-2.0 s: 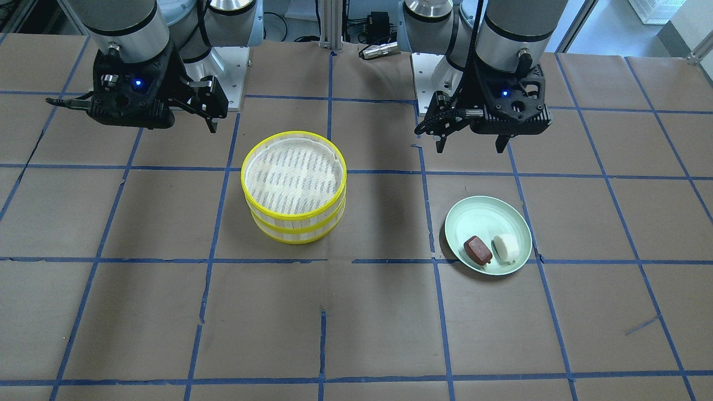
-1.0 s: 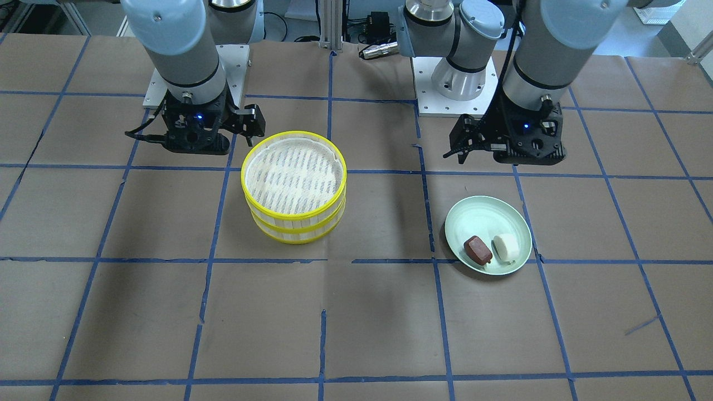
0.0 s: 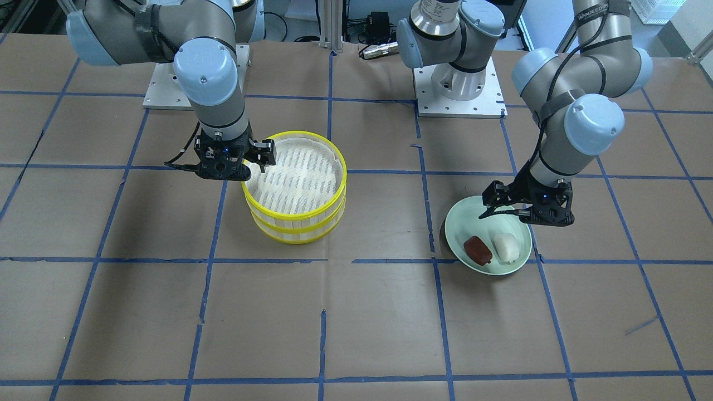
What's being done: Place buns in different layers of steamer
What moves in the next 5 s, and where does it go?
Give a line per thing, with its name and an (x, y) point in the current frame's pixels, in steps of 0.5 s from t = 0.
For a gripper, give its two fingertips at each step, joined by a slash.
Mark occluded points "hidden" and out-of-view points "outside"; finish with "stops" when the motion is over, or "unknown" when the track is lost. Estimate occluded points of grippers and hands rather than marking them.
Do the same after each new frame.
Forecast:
yellow-rimmed steamer layer: (294, 180) (294, 177) (291, 168) (261, 161) (249, 157) (241, 153) (224, 144) (205, 134) (179, 123) (171, 121) (171, 120)
white bun: (506, 247) (506, 247) (506, 247) (506, 247) (506, 247) (506, 247) (481, 241) (451, 233) (375, 211) hidden hidden
robot's left gripper: (527, 215)/(489, 211) (532, 221)/(495, 218) (529, 225)/(495, 223) (532, 235)/(500, 234) (520, 239)/(500, 239) (511, 241)/(497, 241) (508, 242)/(506, 242) (485, 230)/(482, 230) (377, 202)/(375, 201) (317, 172)/(314, 171) (342, 184)/(315, 176)
robot's right gripper: (262, 167)/(224, 165) (251, 169)/(236, 168) (238, 160)/(235, 160) (205, 151)/(202, 150) (186, 146)/(182, 145) (181, 143)/(177, 143) (180, 142)/(176, 142) (160, 130)/(156, 130) (118, 108)/(114, 107) (108, 104)/(104, 103) (111, 103)/(107, 103)

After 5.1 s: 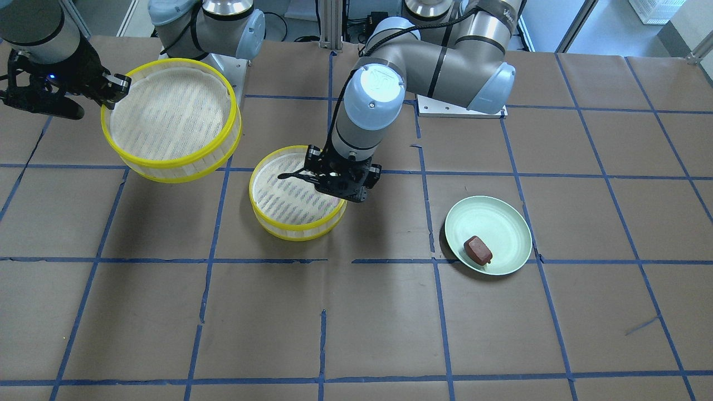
yellow-rimmed steamer layer: (172, 120) (221, 137) (272, 161) (282, 166) (291, 171) (299, 175) stops
brown bun: (478, 250) (478, 250) (478, 250) (478, 250) (479, 251) (479, 251) (479, 237) (478, 223) (472, 211) (426, 193) (343, 162)
robot's left gripper: (352, 188)/(321, 179) (442, 220)/(402, 218) (492, 235)/(454, 238) (493, 243)/(458, 247) (491, 242)/(460, 247) (481, 245)/(471, 247) (483, 242)/(479, 242) (480, 211)/(476, 211) (474, 201)/(470, 201) (432, 189)/(427, 189) (345, 155)/(341, 154)
robot's right gripper: (113, 103)/(109, 103) (163, 117)/(159, 116) (220, 142)/(217, 141) (247, 151)/(244, 151) (250, 157)/(247, 156) (249, 158)/(246, 157) (249, 161)/(243, 160) (257, 168)/(238, 165) (262, 169)/(230, 165) (238, 157)/(192, 151) (184, 139)/(130, 135)

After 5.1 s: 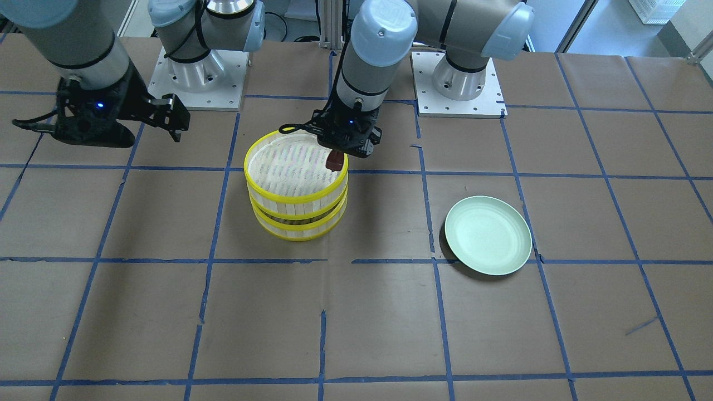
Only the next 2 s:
brown bun: (334, 159) (319, 164) (303, 168) (316, 149) (294, 142)
robot's left gripper: (340, 152)/(336, 151) (316, 147)/(311, 146) (328, 148)/(300, 141) (375, 134)/(328, 127) (468, 125)/(415, 120)
robot's right gripper: (177, 136)/(123, 132) (146, 111)/(85, 108) (145, 108)/(83, 104) (145, 108)/(84, 104) (150, 109)/(90, 105)

